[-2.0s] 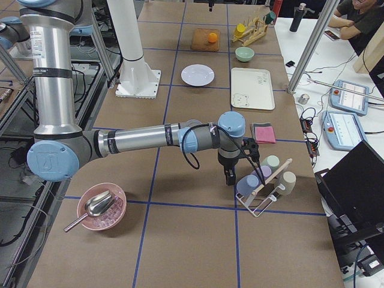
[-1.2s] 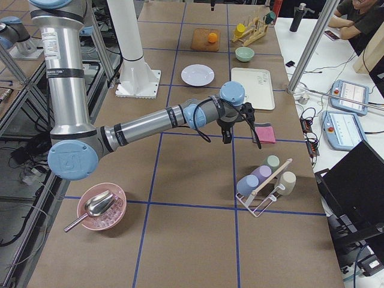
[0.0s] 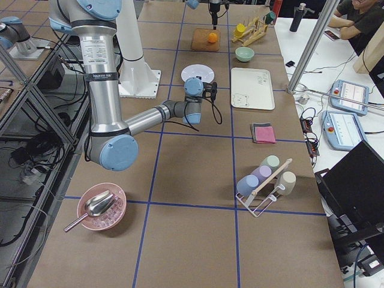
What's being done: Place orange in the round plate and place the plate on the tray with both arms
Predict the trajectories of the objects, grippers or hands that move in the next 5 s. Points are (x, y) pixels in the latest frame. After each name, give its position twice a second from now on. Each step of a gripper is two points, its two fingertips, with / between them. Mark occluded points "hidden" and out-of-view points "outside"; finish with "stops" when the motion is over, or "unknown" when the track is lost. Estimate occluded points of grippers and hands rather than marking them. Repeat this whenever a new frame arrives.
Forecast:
orange: (212, 38) (212, 38) (212, 38) (212, 38) (212, 38) (213, 39) (215, 43) (211, 51) (206, 61) (202, 65) (202, 67)
robot's left gripper: (212, 25)/(213, 30) (213, 31)/(214, 36) (213, 32)/(214, 38) (212, 34)/(213, 40) (212, 35)/(213, 41) (211, 37)/(212, 42) (215, 39)/(217, 43) (211, 52)/(214, 57) (204, 62)/(207, 66) (201, 64)/(203, 70) (201, 64)/(204, 70)
robot's right gripper: (199, 84)/(198, 100) (198, 81)/(196, 96) (196, 80)/(193, 95) (195, 80)/(193, 95) (195, 80)/(193, 94) (195, 77)/(193, 92) (197, 76)/(195, 90) (196, 76)/(194, 89) (196, 77)/(194, 90) (197, 75)/(195, 88) (198, 75)/(196, 87)

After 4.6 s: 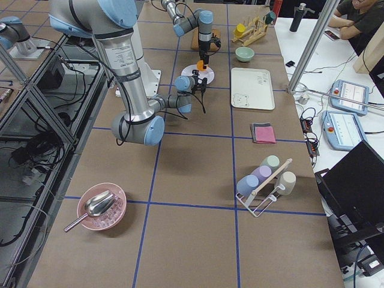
orange: (202, 65) (202, 67) (202, 70) (203, 64) (206, 61) (228, 63) (250, 66) (258, 73) (257, 78) (255, 81) (255, 82)
round white plate: (197, 75) (198, 74) (198, 73) (199, 68) (201, 64) (223, 66) (245, 68) (251, 75) (249, 79) (248, 82) (248, 83)
robot's left gripper: (201, 64)/(203, 70) (201, 63)/(204, 69) (204, 58)/(207, 63) (213, 40)/(216, 44) (218, 32)/(221, 35) (222, 24)/(223, 28) (223, 21)/(224, 25) stops
robot's right gripper: (198, 75)/(196, 88) (198, 74)/(196, 86) (198, 72)/(197, 81) (198, 70)/(198, 73) (200, 68)/(200, 69) (214, 62)/(214, 63) (236, 70)/(236, 71) (243, 74)/(242, 75) (242, 79)/(241, 80) (239, 81)/(236, 86) (233, 78)/(229, 89)

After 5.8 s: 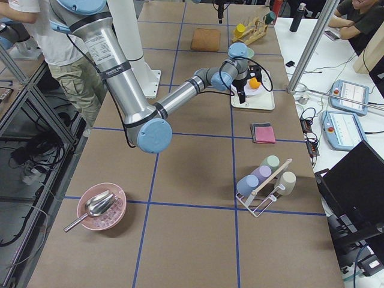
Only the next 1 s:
robot's left gripper: (221, 19)/(219, 25) (221, 11)/(218, 17) (220, 6)/(216, 12)
robot's right gripper: (238, 89)/(241, 102) (239, 113)/(244, 129) (227, 150)/(231, 168)

